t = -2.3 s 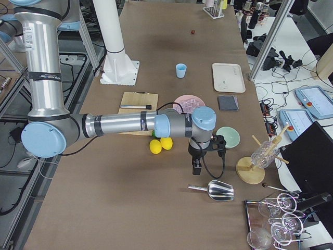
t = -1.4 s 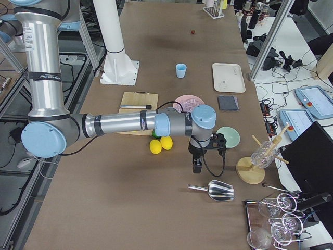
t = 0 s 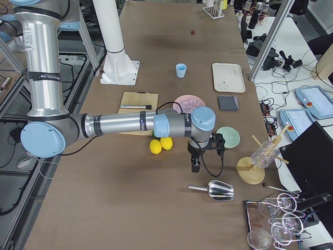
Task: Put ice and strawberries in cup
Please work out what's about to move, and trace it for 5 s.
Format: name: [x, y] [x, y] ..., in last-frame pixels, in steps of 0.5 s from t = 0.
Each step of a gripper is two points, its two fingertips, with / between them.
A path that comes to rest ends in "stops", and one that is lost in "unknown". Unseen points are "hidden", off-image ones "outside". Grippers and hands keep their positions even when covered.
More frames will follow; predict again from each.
black two-finger gripper: [195, 172]/[195, 167] [194, 173]/[194, 167] [194, 171]/[194, 166] [195, 167]/[195, 162] [196, 162]/[196, 157] [197, 152]/[197, 147] [197, 131]/[197, 127] [197, 110]/[197, 106] [195, 110]/[193, 106] [193, 112]/[190, 109] [194, 113]/[190, 110]

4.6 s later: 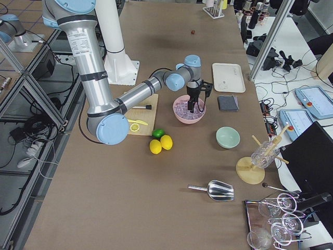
clear ice cube: [190, 117] [190, 117] [190, 117] [190, 117] [190, 117] [190, 117] [190, 116] [191, 115] [191, 110] [191, 94] [189, 78]
black two-finger gripper: [192, 113]/[189, 109] [194, 114]/[190, 110] [195, 115]/[190, 111] [193, 116]/[188, 112] [192, 117]/[187, 114] [192, 119]/[187, 115] [192, 119]/[188, 115] [193, 117]/[189, 114] [193, 112]/[189, 109] [193, 95]/[189, 92] [191, 80]/[187, 77]

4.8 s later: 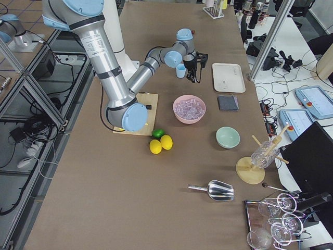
clear ice cube: [191, 81] [187, 75] [183, 69] [180, 65] [180, 66] hidden hidden hidden hidden hidden hidden
black two-finger gripper: [193, 82]/[189, 79] [189, 76]/[185, 73] [184, 70]/[181, 68] [181, 66]/[178, 64] [181, 67]/[178, 65] [181, 67]/[178, 64] [181, 67]/[177, 64] [190, 74]/[186, 71] [190, 86]/[186, 83] [189, 99]/[186, 95] [189, 108]/[185, 104]

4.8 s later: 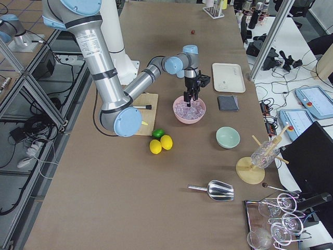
clear ice cube: [186, 113] [186, 113] [186, 113] [186, 113] [186, 113] [187, 113] [187, 114] [188, 105] [190, 92] [192, 78] [189, 73]
black two-finger gripper: [189, 107]/[185, 103] [188, 110]/[185, 106] [187, 113]/[185, 108] [188, 113]/[185, 109] [188, 114]/[185, 110] [188, 115]/[185, 111] [189, 116]/[186, 112] [190, 107]/[187, 103] [192, 93]/[188, 90] [194, 80]/[190, 77] [191, 74]/[188, 71]

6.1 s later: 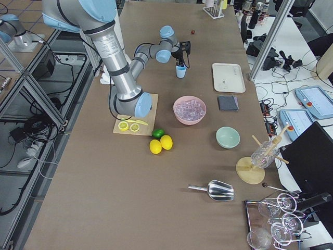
black two-finger gripper: [182, 67]/[179, 65] [182, 67]/[178, 65] [181, 67]/[177, 64] [181, 69]/[177, 66] [183, 77]/[179, 74] [186, 92]/[183, 88] [189, 102]/[186, 98] [193, 110]/[191, 106] [194, 113]/[192, 109] [196, 115]/[194, 111] [196, 116]/[194, 111]

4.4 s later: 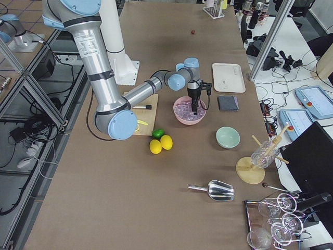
black two-finger gripper: [196, 115]/[194, 110] [196, 115]/[194, 111] [196, 116]/[194, 112] [196, 116]/[195, 113] [197, 116]/[195, 112] [197, 114]/[195, 109] [195, 114]/[192, 110] [193, 114]/[190, 110] [190, 114]/[187, 110] stops

